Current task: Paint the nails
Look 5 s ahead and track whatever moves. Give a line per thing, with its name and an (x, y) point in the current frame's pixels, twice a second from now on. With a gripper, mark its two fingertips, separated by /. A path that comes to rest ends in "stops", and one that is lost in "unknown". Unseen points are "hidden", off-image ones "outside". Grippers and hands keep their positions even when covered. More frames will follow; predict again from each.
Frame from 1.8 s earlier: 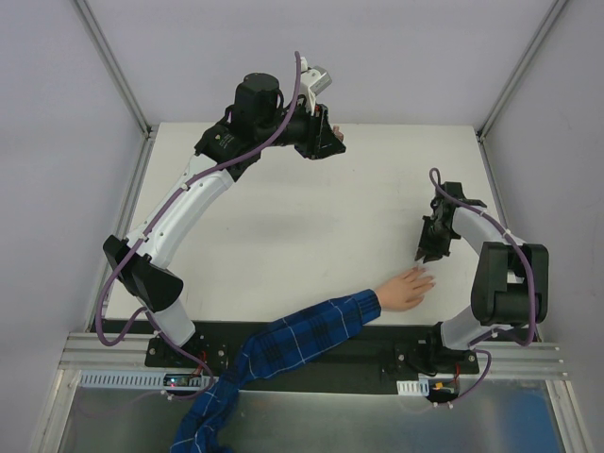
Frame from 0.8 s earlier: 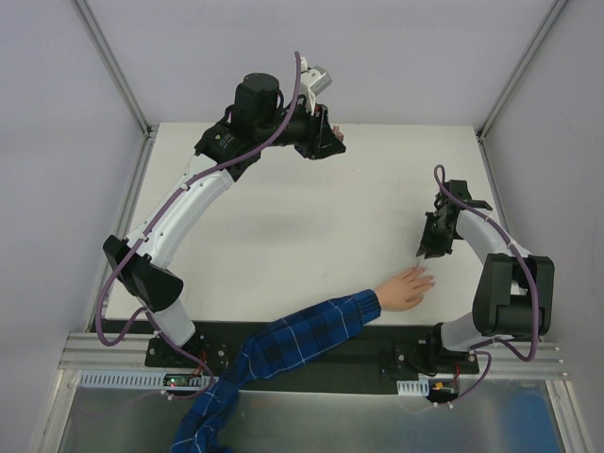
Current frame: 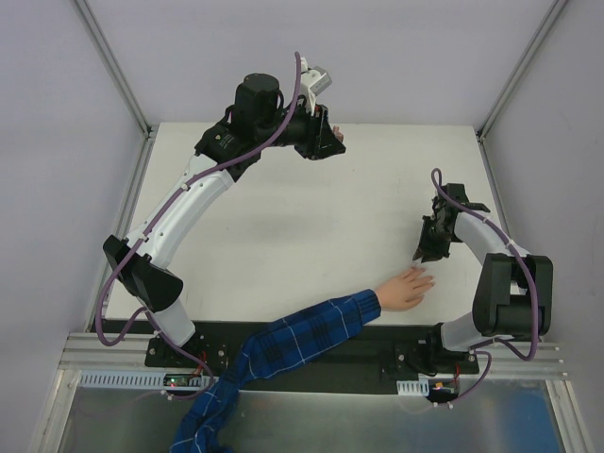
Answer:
pink nail polish bottle: (337, 135) (337, 135) (336, 134) (325, 159) (294, 238) (302, 252) stops
white nail polish brush cap: (417, 261) (418, 261) (423, 252) (415, 234) (380, 229) (333, 214) (313, 238) (309, 241) (309, 241) (304, 239) (303, 242)
robot's left gripper: (341, 143)/(345, 146) (341, 143)/(345, 145) (341, 142)/(344, 145) (333, 153)/(337, 155) (302, 239)/(304, 244) (312, 254)/(312, 260) stops
robot's right gripper: (416, 258)/(419, 259) (417, 258)/(420, 259) (422, 249)/(425, 250) (419, 228)/(423, 229) (377, 224)/(381, 223) (330, 208)/(333, 207) (308, 231)/(311, 229) (304, 235)/(308, 233) (304, 233)/(308, 231) (299, 233)/(303, 231) (299, 233)/(302, 231)

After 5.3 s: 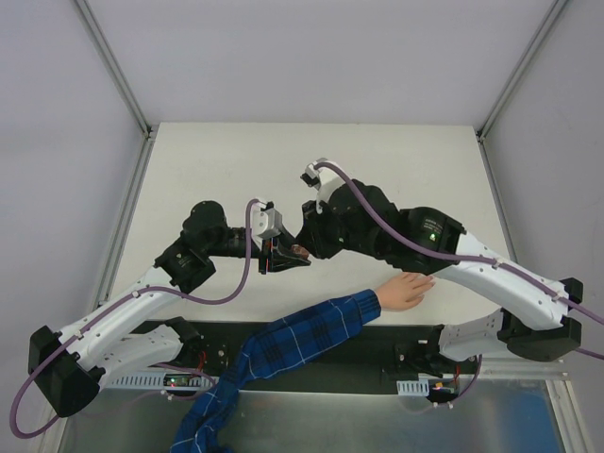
pink nail polish bottle: (299, 251) (295, 253) (294, 255) (298, 267) (299, 271) (300, 271) (292, 261) hidden (305, 241) (311, 239) (316, 235)
white nail polish brush cap: (303, 244) hidden hidden (302, 264) (302, 265) (302, 265) (301, 264) hidden (307, 232) (312, 231) (316, 228)
robot's left gripper: (311, 253)/(311, 259) (309, 257)/(310, 262) (310, 258)/(310, 263) (311, 274)/(309, 280) (310, 277)/(308, 283) (310, 277)/(308, 283) (302, 257)/(303, 263) (296, 242)/(298, 247) (305, 243)/(306, 248) (324, 239)/(324, 244) (325, 237)/(324, 242)
robot's right gripper: (298, 238)/(301, 235) (294, 248)/(298, 246) (296, 253)/(325, 236) (303, 265)/(313, 238) (299, 267)/(302, 255) (299, 263)/(299, 259) (292, 249)/(295, 246) (284, 235)/(295, 232) (301, 244)/(329, 220) (314, 227)/(323, 207) (310, 226)/(312, 218)

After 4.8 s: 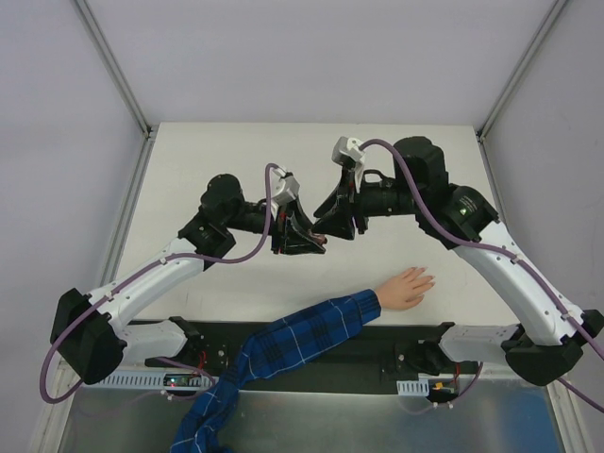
pink nail polish bottle: (317, 237) (308, 228) (298, 220) (299, 224) (307, 241) (306, 233) hidden hidden (302, 243) (298, 234) (288, 220)
white nail polish brush cap: (317, 229) hidden hidden (302, 216) (308, 235) hidden hidden hidden hidden hidden hidden
robot's left gripper: (327, 241)/(326, 246) (325, 235)/(324, 240) (309, 215)/(311, 220) (314, 230)/(314, 235) (317, 246)/(316, 252) (316, 230)/(316, 235) (305, 215)/(307, 220) (310, 241)/(309, 247) (312, 247)/(311, 253) (309, 228)/(310, 233) (302, 219)/(303, 224)
robot's right gripper: (311, 228)/(314, 215) (310, 222)/(310, 221) (297, 205)/(300, 204) (310, 227)/(334, 200) (301, 234)/(304, 215) (294, 217)/(294, 216) (294, 209)/(309, 204) (316, 226)/(330, 199) (292, 238)/(293, 225) (293, 216)/(295, 214) (293, 214)/(316, 201)

